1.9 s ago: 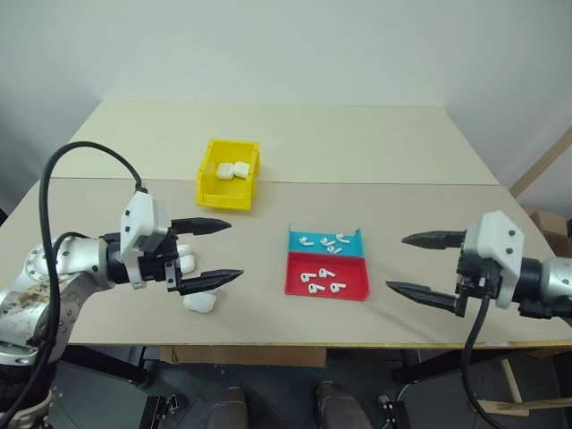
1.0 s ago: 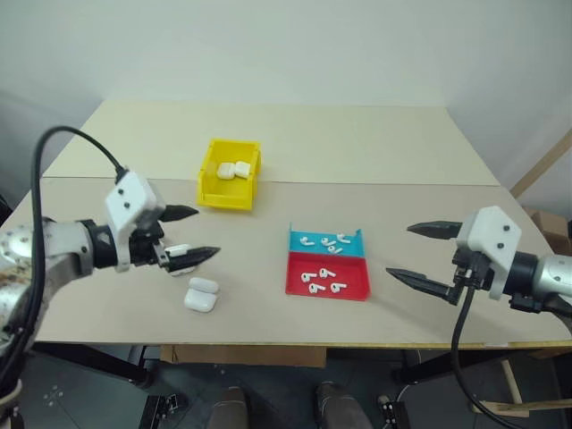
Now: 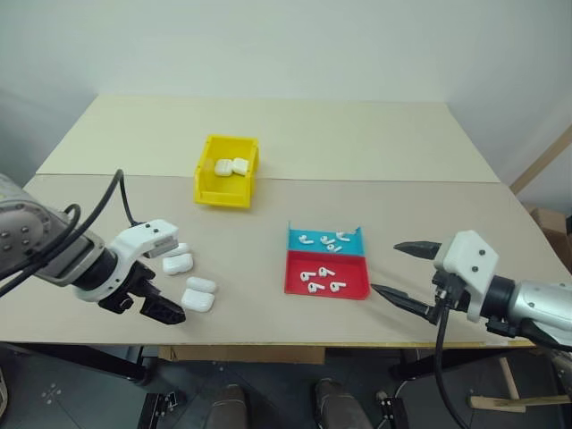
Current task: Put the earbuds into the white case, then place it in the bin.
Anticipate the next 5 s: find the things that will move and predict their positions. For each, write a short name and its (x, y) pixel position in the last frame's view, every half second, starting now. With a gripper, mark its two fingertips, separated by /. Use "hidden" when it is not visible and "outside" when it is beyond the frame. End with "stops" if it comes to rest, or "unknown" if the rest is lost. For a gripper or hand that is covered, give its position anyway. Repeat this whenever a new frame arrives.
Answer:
white earbud case: (198, 294) (204, 292) (206, 292) (207, 293) (206, 292) (211, 289) (197, 261) (223, 206) (241, 202) (247, 248) (229, 241)
white earbud: (342, 237) (346, 238) (348, 238) (348, 238) (348, 238) (354, 241) (352, 241) (352, 240) (347, 239) stops
left gripper: (163, 294)/(185, 319) (187, 295)/(204, 315) (198, 290)/(214, 310) (205, 290)/(219, 309) (203, 290)/(215, 310) (209, 287)/(221, 301) (196, 257)/(214, 272) (219, 201)/(243, 220) (255, 192)/(254, 226) (263, 236)/(251, 278) (229, 231)/(231, 261)
right gripper: (393, 247)/(370, 285) (392, 256)/(371, 296) (393, 257)/(369, 297) (393, 255)/(369, 294) (392, 256)/(368, 294) (392, 259)/(367, 298) (382, 256)/(361, 296) (381, 232)/(359, 272) (374, 222)/(352, 260) (365, 224)/(348, 265) (357, 235)/(341, 274)

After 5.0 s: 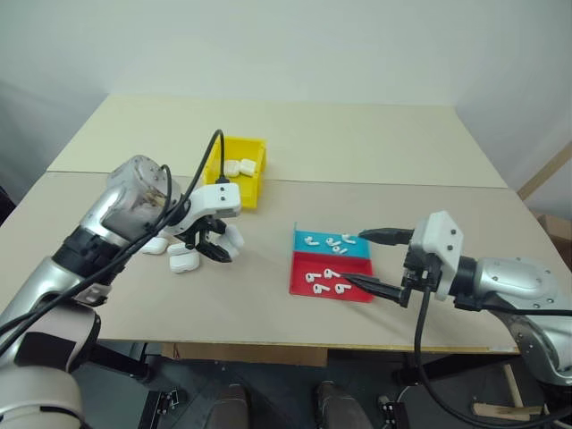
white earbud case: (229, 241) (205, 258) (183, 280) (178, 268) (174, 257) (169, 266) (165, 276) (162, 282) (162, 282) (163, 282) (167, 279)
white earbud case: (182, 257) (181, 256) (179, 256) (187, 253) (184, 244) stops
left gripper: (229, 231)/(231, 261) (202, 251)/(210, 279) (178, 277)/(191, 299) (176, 266)/(189, 282) (173, 254)/(184, 268) (168, 261)/(180, 276) (163, 269)/(176, 286) (159, 277)/(173, 296) (162, 282)/(177, 301) (166, 280)/(181, 297) (167, 277)/(181, 291)
right gripper: (357, 235)/(341, 274) (356, 243)/(338, 282) (354, 248)/(336, 288) (355, 251)/(340, 290) (356, 258)/(340, 299) (356, 260)/(341, 301) (356, 262)/(341, 303) (357, 265)/(343, 307) stops

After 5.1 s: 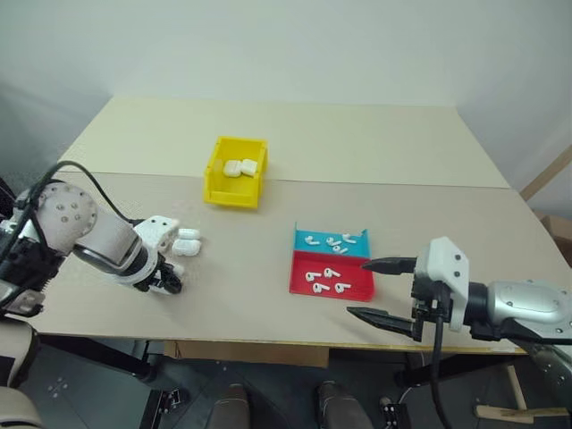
white earbud case: (168, 278) (202, 243) (236, 214) (247, 244) (254, 251) (266, 253) (267, 264) (259, 268) (247, 266) (252, 226) (265, 226)
white earbud: (341, 287) (341, 287) (341, 287) (341, 287) (340, 287) (338, 287) (337, 287) hidden (324, 232) (309, 193) (278, 193)
left gripper: (167, 276)/(181, 290) (207, 239)/(215, 264) (251, 204)/(251, 245) (259, 230)/(259, 275) (266, 234)/(266, 284) (277, 236)/(279, 289) (278, 246)/(282, 298) (270, 250)/(273, 303) (260, 246)/(261, 299) (265, 213)/(267, 257) (276, 214)/(279, 258)
right gripper: (361, 266)/(346, 308) (358, 253)/(344, 296) (356, 239)/(341, 282) (345, 254)/(336, 285) (342, 268)/(339, 290) (337, 273)/(338, 290) (334, 281)/(336, 291) (334, 282)/(335, 290) (326, 238)/(322, 247) (307, 187)/(300, 197) (274, 184)/(267, 197)

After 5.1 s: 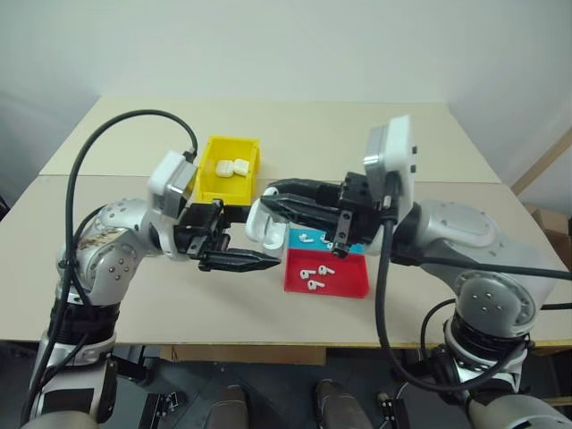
white earbud case: (268, 229) (269, 228) (270, 228) (271, 229) (271, 230) (271, 230) (269, 226) (265, 231) (257, 235) (253, 236) (250, 235)
white earbud: (271, 195) (275, 195) (278, 195) (278, 199) (276, 209) (280, 216) (278, 215) (273, 219) (266, 223) (262, 224) (260, 223)
left gripper: (278, 216)/(282, 261) (279, 215)/(283, 260) (279, 216)/(283, 261) (280, 217)/(284, 262) (280, 217)/(284, 262) (280, 217)/(283, 262) (278, 214)/(282, 259) (274, 217)/(279, 262) (268, 222)/(274, 267) (264, 223)/(270, 269) (261, 221)/(268, 268)
right gripper: (267, 186)/(260, 199) (272, 185)/(264, 198) (275, 185)/(267, 198) (275, 189)/(267, 202) (273, 200)/(265, 213) (287, 187)/(270, 223) (331, 169)/(319, 203) (325, 202)/(324, 218) (333, 226)/(329, 240) (334, 229)/(332, 239) (334, 215)/(332, 221)

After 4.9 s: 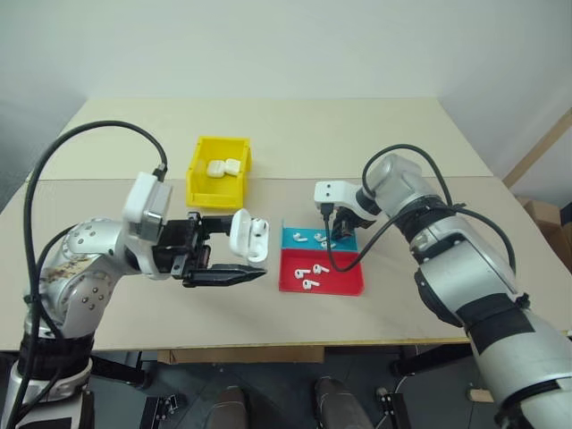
white earbud case: (249, 239) (253, 219) (256, 215) (256, 213) (256, 213) (262, 212) (266, 212) (271, 215) stops
white earbud: (259, 227) (263, 206) (265, 206) (265, 204) hidden hidden (276, 201) (280, 206) stops
white earbud: hidden (333, 155) (329, 155) (267, 198) (256, 208) (265, 213) (271, 218) (275, 223) stops
left gripper: (260, 225)/(267, 272) (263, 206)/(272, 255) (265, 206)/(270, 248) (265, 203)/(272, 244) (266, 202)/(273, 244) (271, 202)/(277, 243) (275, 201)/(279, 243) (280, 205)/(281, 248) stops
right gripper: (335, 231)/(333, 239) (329, 147)/(325, 151) (333, 136)/(327, 144) (266, 186)/(260, 198) (256, 197)/(248, 209) (273, 204)/(269, 216) (290, 211)/(288, 225) (277, 184)/(276, 193) (248, 181)/(248, 186) (265, 178)/(263, 183) (241, 189)/(240, 196)

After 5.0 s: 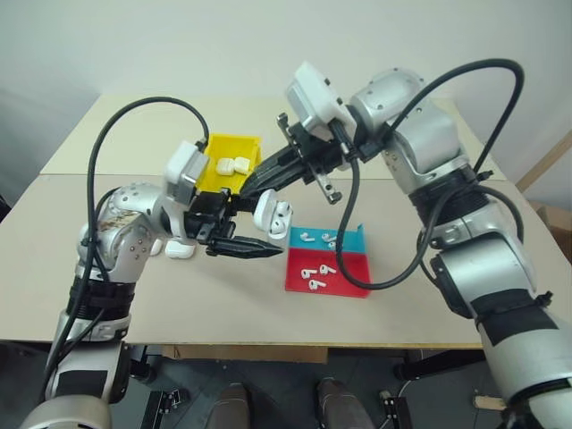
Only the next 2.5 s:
white earbud case: (273, 217) (266, 194) (253, 163) (241, 133) (239, 147) (240, 181)
left gripper: (282, 206)/(284, 250) (269, 185)/(277, 220) (251, 159)/(269, 182) (232, 132)/(260, 144) (229, 147)/(251, 156) (223, 139)/(263, 148)
right gripper: (241, 189)/(240, 196) (273, 185)/(271, 191) (309, 181)/(306, 186) (344, 177)/(341, 181) (341, 165)/(338, 169) (363, 170)/(359, 173)

